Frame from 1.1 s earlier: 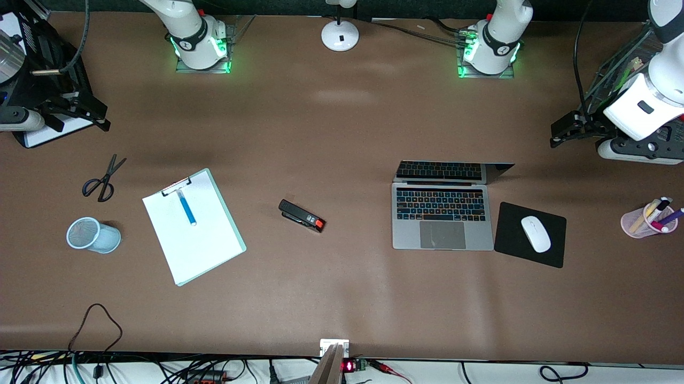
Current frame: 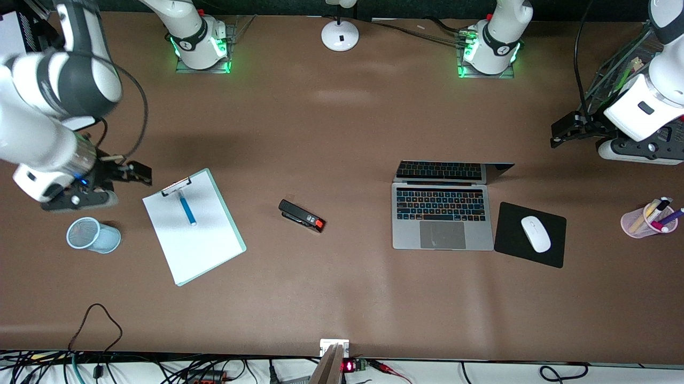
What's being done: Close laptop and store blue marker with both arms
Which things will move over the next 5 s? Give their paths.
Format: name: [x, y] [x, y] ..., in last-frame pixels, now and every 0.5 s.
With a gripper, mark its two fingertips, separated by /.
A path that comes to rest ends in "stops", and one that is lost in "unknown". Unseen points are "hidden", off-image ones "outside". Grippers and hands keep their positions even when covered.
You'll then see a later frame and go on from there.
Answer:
blue marker: [186, 207] [186, 207] [186, 207] [186, 207] [186, 207] [184, 207] [166, 208] [120, 217] [83, 239] stops
robot's left gripper: [552, 145]/[594, 149] [550, 146]/[591, 150] [551, 155]/[583, 158] [558, 151]/[560, 152] [544, 146]/[544, 146] [518, 130]/[519, 130] [474, 138]/[475, 138] [451, 142]/[451, 142] [460, 168]/[460, 168] [460, 194]/[460, 194] [454, 220]/[454, 220]
robot's right gripper: [113, 189]/[149, 184] [152, 216]/[175, 207] [177, 223]/[193, 215] [184, 226]/[197, 218] [187, 226]/[197, 220] [189, 226]/[196, 222] [170, 231]/[175, 229] [124, 236]/[129, 232] [93, 244]/[98, 239] [79, 243]/[83, 237] [86, 240]/[89, 234]

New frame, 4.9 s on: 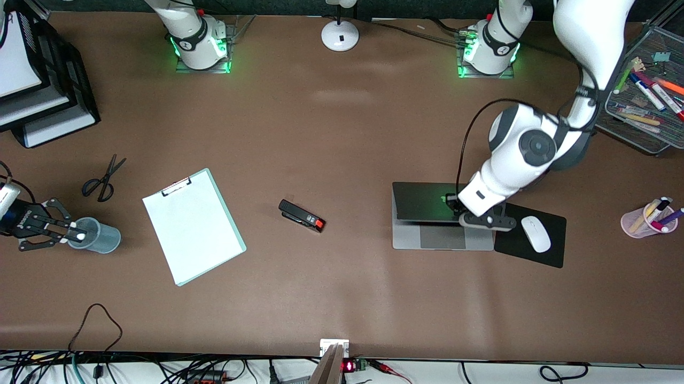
robot's left gripper: [454, 214]/[455, 214] [450, 232]/[450, 232] [443, 238]/[443, 238] [448, 240]/[448, 240] [475, 216]/[476, 216] [481, 173]/[492, 175] [495, 154]/[536, 159] [544, 154]/[586, 161] [561, 139]/[604, 142] stops
robot's right gripper: [84, 240]/[87, 234] [86, 236]/[89, 230] [86, 237]/[93, 223] [73, 248]/[88, 217] [71, 243]/[91, 217] [64, 223]/[97, 207] [66, 187]/[104, 182] [65, 149]/[104, 149] [61, 122]/[101, 124] [61, 110]/[102, 111] [60, 109]/[101, 110]

